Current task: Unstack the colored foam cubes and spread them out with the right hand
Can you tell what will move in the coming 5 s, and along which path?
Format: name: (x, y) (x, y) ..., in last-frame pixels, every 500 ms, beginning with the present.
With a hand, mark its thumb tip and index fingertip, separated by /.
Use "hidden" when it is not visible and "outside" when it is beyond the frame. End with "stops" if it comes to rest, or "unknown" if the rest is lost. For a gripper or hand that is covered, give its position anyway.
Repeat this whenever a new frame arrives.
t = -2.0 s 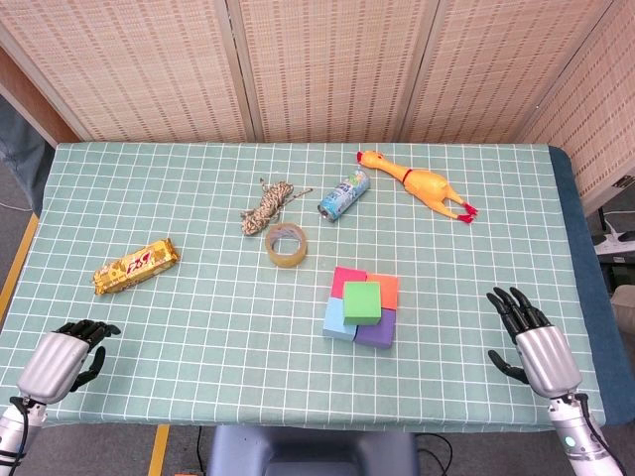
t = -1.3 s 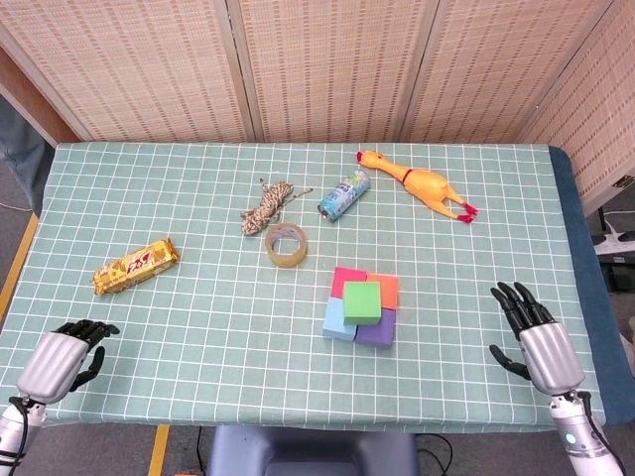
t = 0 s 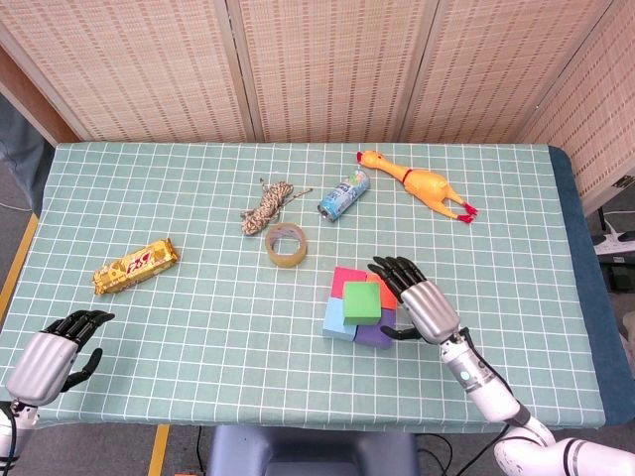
green foam cube: (362, 302) (362, 302) (370, 302) (460, 286) (482, 292) (472, 284) (467, 281) stops
purple foam cube: (375, 327) (375, 327) (375, 327) (375, 327) (375, 327) (375, 327) (375, 327) (369, 331) (368, 332) (368, 332) (371, 343)
orange foam cube: (380, 295) (380, 295) (380, 295) (380, 295) (380, 295) (380, 295) (380, 295) (363, 295) (356, 295) stops
pink-red foam cube: (348, 287) (348, 287) (348, 287) (348, 287) (348, 287) (348, 287) (348, 287) (332, 284) (326, 284) stops
light blue foam cube: (341, 319) (341, 319) (341, 319) (341, 319) (341, 319) (341, 319) (341, 319) (330, 322) stops
right robot hand: (381, 328)/(368, 266) (352, 325)/(335, 265) (357, 318)/(353, 289) (444, 297)/(446, 268) (480, 308)/(480, 247) (455, 333)/(445, 275) (425, 341)/(411, 293) (395, 347)/(378, 298) (390, 353)/(370, 298) (387, 357)/(367, 304) (395, 344)/(388, 322)

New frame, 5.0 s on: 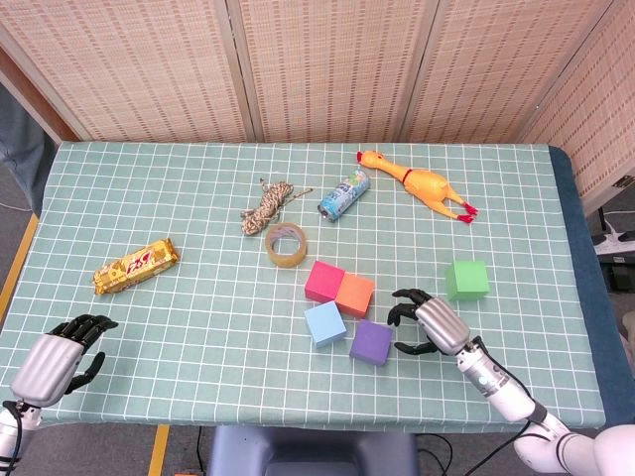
purple foam cube: (371, 343) (371, 343) (368, 348) (369, 350) (412, 338) (453, 333) (459, 333) stops
orange foam cube: (354, 296) (354, 296) (354, 296) (346, 292) (346, 292) (346, 292) (346, 292) (346, 292) (343, 292) (342, 292) (382, 280)
right robot hand: (395, 344)/(388, 322) (406, 355)/(389, 317) (382, 379)/(358, 321) (362, 369)/(349, 331) (404, 357)/(392, 320) (438, 357)/(420, 297) (397, 341)/(383, 282) (362, 326)/(350, 269) (347, 319)/(335, 265) (343, 312)/(332, 269) (381, 299)/(373, 256)

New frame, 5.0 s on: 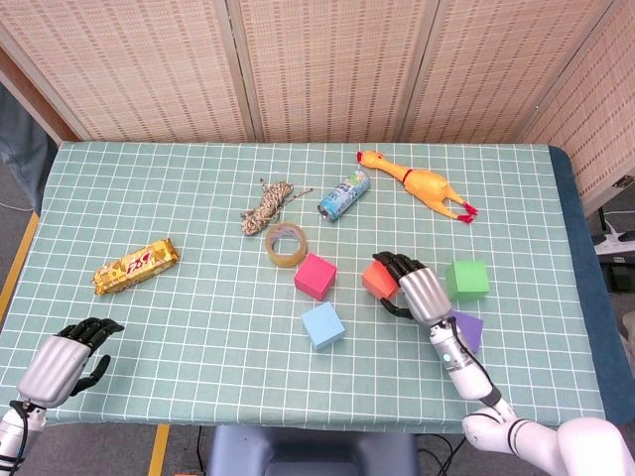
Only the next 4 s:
orange foam cube: (382, 280) (397, 276) stops
light blue foam cube: (322, 326) (322, 326) (322, 326) (322, 326) (324, 327) (331, 331) (344, 333) (385, 338) (395, 336)
right robot hand: (381, 299)/(373, 256) (391, 291)/(385, 241) (360, 332)/(345, 280) (334, 355)/(312, 304) (314, 353)/(288, 307) (317, 351)/(297, 313) (330, 351)/(313, 317) (371, 357)/(352, 317) (398, 355)/(379, 303)

